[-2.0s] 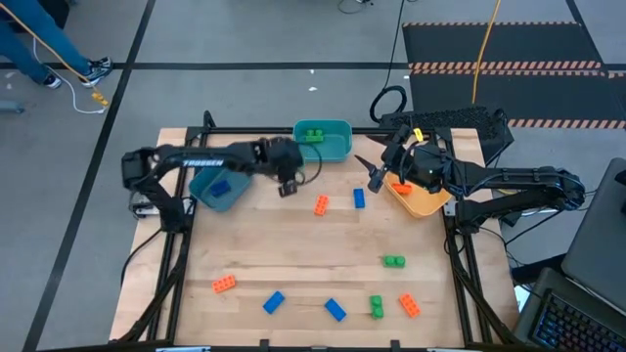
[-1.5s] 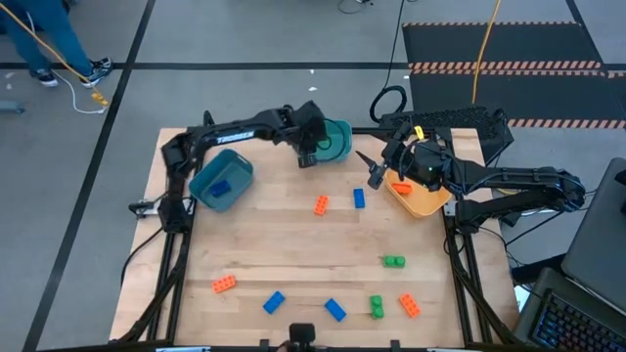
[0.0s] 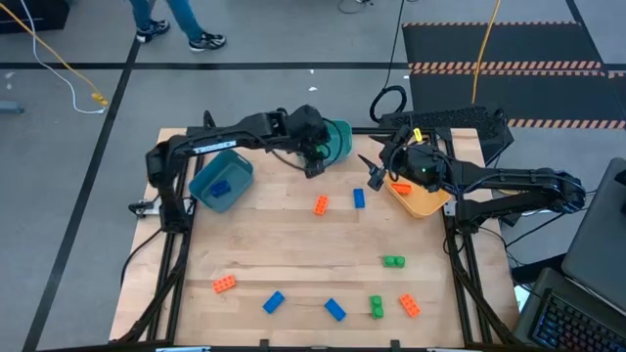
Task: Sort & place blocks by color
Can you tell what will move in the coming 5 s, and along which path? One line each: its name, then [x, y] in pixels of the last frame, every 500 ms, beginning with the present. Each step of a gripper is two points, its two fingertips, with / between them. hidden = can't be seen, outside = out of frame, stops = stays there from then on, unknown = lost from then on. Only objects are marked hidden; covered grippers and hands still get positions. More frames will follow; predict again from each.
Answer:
blue block: [359, 198] [359, 198] [359, 198] [359, 198] hidden hidden hidden [333, 178] [329, 171] [325, 175] [324, 178]
robot's left gripper: [321, 142]/[325, 155] [323, 160]/[326, 172] [316, 161]/[320, 172] [318, 154]/[321, 165] [319, 164]/[322, 175] [320, 161]/[322, 173] [319, 164]/[321, 175] [317, 172]/[318, 184] stops
robot's right gripper: [359, 154]/[370, 137] [357, 162]/[366, 146] [345, 170]/[354, 157] [350, 196]/[360, 184] [351, 203]/[364, 195] [352, 206]/[363, 197] [353, 203]/[357, 197] [336, 185]/[340, 177] [330, 181]/[333, 172] [326, 182]/[328, 173] [326, 184]/[328, 175]

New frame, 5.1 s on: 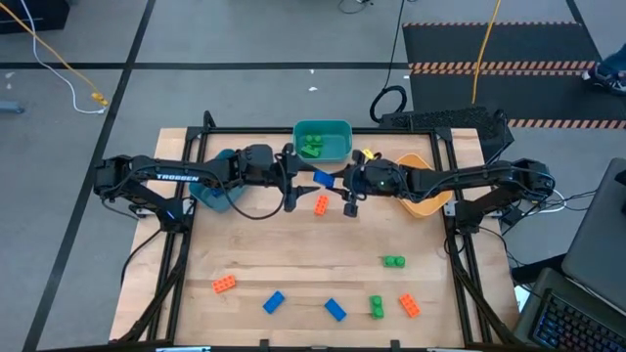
blue block: [324, 179] [322, 184] [304, 173] hidden hidden hidden hidden hidden hidden hidden hidden
robot's left gripper: [318, 171]/[319, 188] [321, 177]/[321, 189] [303, 168]/[307, 178] [254, 162]/[261, 169] [230, 158]/[242, 166] [242, 165]/[254, 178] [268, 173]/[275, 186] [228, 162]/[237, 168] [231, 170]/[240, 176] [217, 170]/[225, 175] [216, 175]/[223, 180]
robot's right gripper: [326, 185]/[327, 176] [324, 189]/[326, 180] [325, 184]/[329, 168] [328, 173]/[333, 157] [334, 181]/[339, 165] [334, 178]/[339, 163] [339, 177]/[347, 165] [337, 169]/[345, 156] [340, 162]/[348, 149] stops

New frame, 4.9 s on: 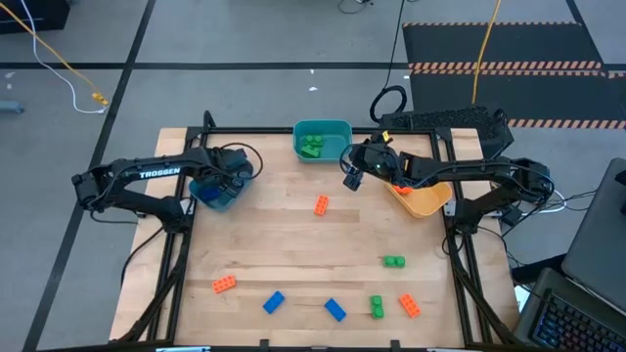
orange block: [321, 205] [321, 205] [321, 205] [321, 205] [321, 205] [321, 205] [323, 205] [339, 204] [351, 207] stops
robot's left gripper: [216, 176]/[223, 180] [242, 176]/[248, 181] [245, 172]/[251, 178] [284, 175]/[288, 182] [287, 175]/[290, 183] [285, 176]/[288, 184] [285, 176]/[288, 184] [285, 179]/[288, 187] [286, 179]/[288, 187] [285, 177]/[288, 185] [291, 181]/[293, 190]
robot's right gripper: [341, 158]/[349, 145] [341, 158]/[349, 145] [341, 158]/[349, 145] [343, 176]/[347, 162] [329, 206]/[326, 192] [322, 211]/[317, 198] [323, 213]/[318, 200] [344, 220]/[342, 206] [350, 205]/[356, 193] [350, 206]/[363, 202] [346, 210]/[359, 209]

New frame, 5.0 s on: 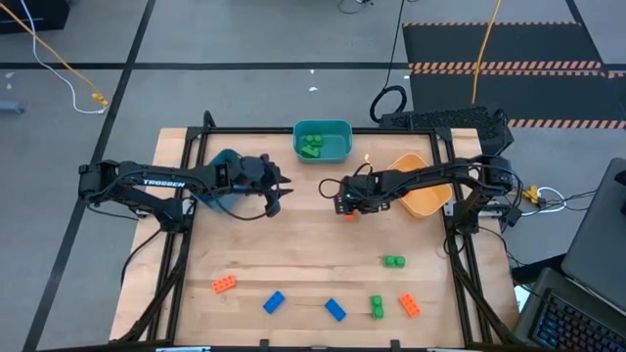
orange block: [350, 209] [352, 208] hidden hidden hidden hidden hidden [421, 198] [421, 198] [421, 198] hidden
green block: [394, 261] [394, 261] [394, 261] [394, 261] [394, 261] [394, 261] [394, 261] [394, 261] [394, 261] hidden [356, 198]
robot's left gripper: [291, 182]/[293, 190] [292, 175]/[295, 183] [295, 172]/[297, 180] [294, 179]/[297, 188] [294, 189]/[296, 198] [294, 201]/[296, 209] [298, 209]/[300, 218] [303, 193]/[305, 202] [302, 176]/[304, 185] [301, 180]/[303, 189] [302, 164]/[306, 173]
robot's right gripper: [347, 209]/[360, 208] [358, 212]/[369, 210] [362, 212]/[368, 208] [372, 191]/[380, 188] [411, 189]/[423, 185] [415, 195]/[429, 185] [394, 217]/[400, 205] [399, 256]/[401, 242] [396, 265]/[395, 250] [387, 266]/[387, 252] [355, 211]/[355, 203]

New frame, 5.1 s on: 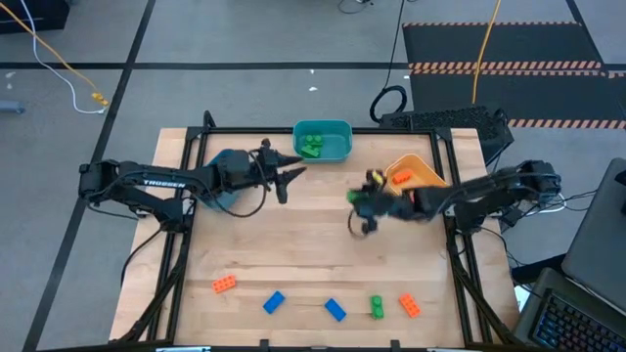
green block: [356, 198] [346, 156] [339, 142] [338, 141] [333, 142] stops
robot's left gripper: [303, 160]/[306, 168] [302, 151]/[305, 159] [301, 148]/[305, 157] [300, 151]/[304, 158] [301, 160]/[305, 167] [310, 184]/[310, 193] [308, 205]/[308, 214] [290, 220]/[290, 229] [289, 219]/[289, 228] [298, 184]/[301, 194] [290, 167]/[293, 177]
robot's right gripper: [350, 200]/[350, 192] [337, 156]/[340, 148] [330, 143]/[332, 136] [331, 135]/[336, 126] [331, 136]/[338, 123] [331, 145]/[336, 129] [337, 206]/[339, 189] [371, 249]/[369, 232] [380, 284]/[379, 265] [383, 312]/[393, 299] [371, 309]/[387, 306]

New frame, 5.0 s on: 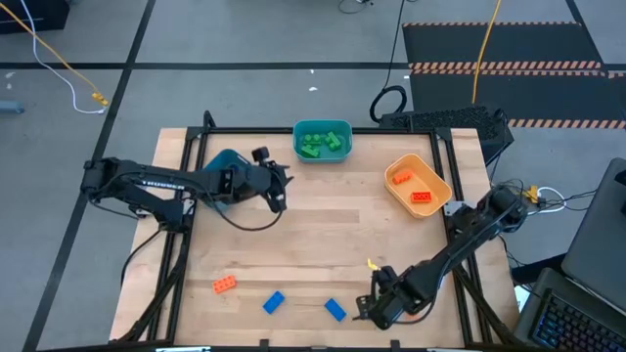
green block: hidden hidden hidden hidden [362, 222] [341, 175] [335, 152] [334, 137] [336, 132] [337, 133] [337, 143]
robot's left gripper: [290, 167]/[293, 177] [289, 166]/[292, 176] [289, 169]/[292, 178] [290, 174]/[293, 183] [294, 179]/[296, 188] stops
robot's right gripper: [371, 309]/[387, 306] [375, 310]/[388, 308] [387, 303]/[396, 300] [385, 294]/[392, 290] [369, 237]/[375, 233] [342, 182]/[346, 177] [337, 151]/[341, 146] [334, 138]/[339, 133] [335, 140]/[339, 135] [338, 140]/[343, 135] [337, 138]/[349, 128]

